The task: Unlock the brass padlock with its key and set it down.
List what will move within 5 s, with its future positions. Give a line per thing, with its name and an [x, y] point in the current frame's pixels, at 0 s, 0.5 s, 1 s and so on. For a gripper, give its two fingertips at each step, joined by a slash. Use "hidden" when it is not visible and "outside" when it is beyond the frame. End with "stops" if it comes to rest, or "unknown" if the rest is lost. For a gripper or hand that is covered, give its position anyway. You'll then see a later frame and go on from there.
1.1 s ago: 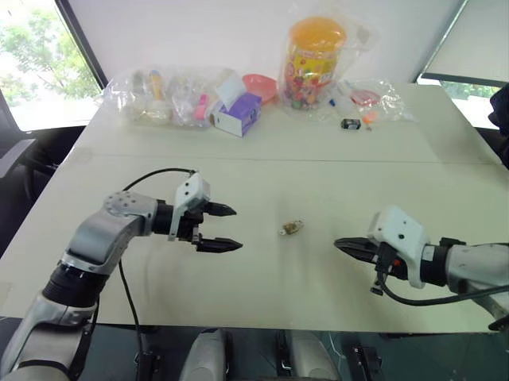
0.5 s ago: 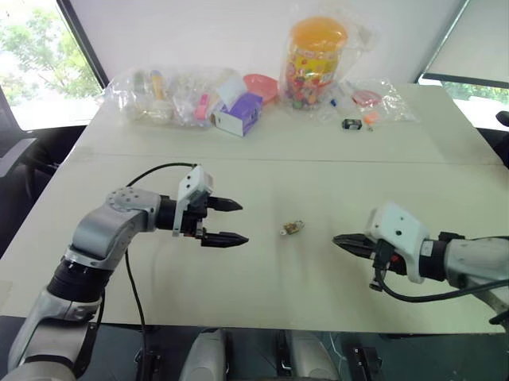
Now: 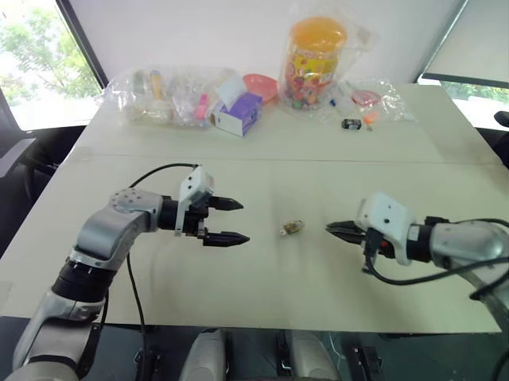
brass padlock: [293, 227] [293, 227] [289, 225] [287, 221] [285, 219] [289, 203] [287, 190] [287, 187] [288, 189] [289, 191] [285, 185]
small silver key: [282, 233] [282, 233] [277, 227] [274, 221] [273, 219] [275, 202] [272, 188] [271, 185] [272, 187] [272, 189] [268, 185]
left gripper: [244, 206]/[251, 238] [246, 203]/[254, 235] [242, 201]/[251, 234] [241, 200]/[250, 232] [242, 199]/[251, 228] [253, 190]/[261, 210] [269, 182]/[273, 191] [273, 182]/[276, 186] [275, 185]/[276, 187] [275, 188]/[277, 190] [265, 183]/[270, 190]
right gripper: [327, 225]/[325, 229] [305, 210]/[300, 244] [292, 203]/[287, 234] [285, 201]/[282, 228] [281, 210]/[282, 226] [281, 197]/[280, 206] [280, 181]/[279, 195] [280, 178]/[279, 193] [281, 179]/[279, 195] [282, 182]/[279, 197] [278, 176]/[276, 192]

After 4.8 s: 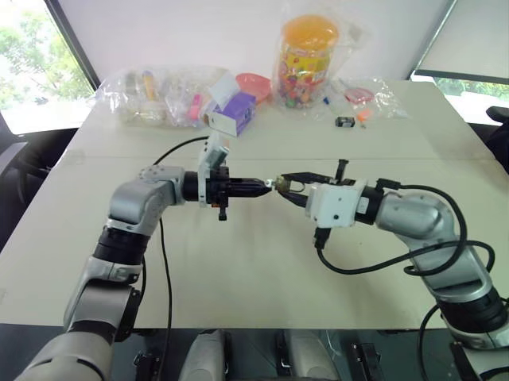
brass padlock: [288, 185] [281, 186] [283, 186] [284, 186] [282, 187] [280, 187] [277, 187] [278, 187] [278, 189] [286, 196] [297, 207]
left gripper: [269, 185]/[272, 190] [258, 179]/[266, 190] [266, 174]/[274, 189] [273, 173]/[280, 188] [275, 178]/[281, 189] [276, 183]/[281, 189] [274, 182]/[279, 188] [275, 182]/[281, 189] [276, 183]/[282, 189] [284, 191]/[288, 196] [296, 202]/[300, 206]
right gripper: [281, 175]/[278, 191] [273, 177]/[272, 193] [275, 178]/[274, 194] [278, 176]/[277, 196] [283, 173]/[279, 204] [287, 169]/[280, 211] [295, 173]/[292, 184] [288, 180]/[287, 183] [286, 184]/[284, 187] [298, 194]/[296, 197] [312, 202]/[310, 205]

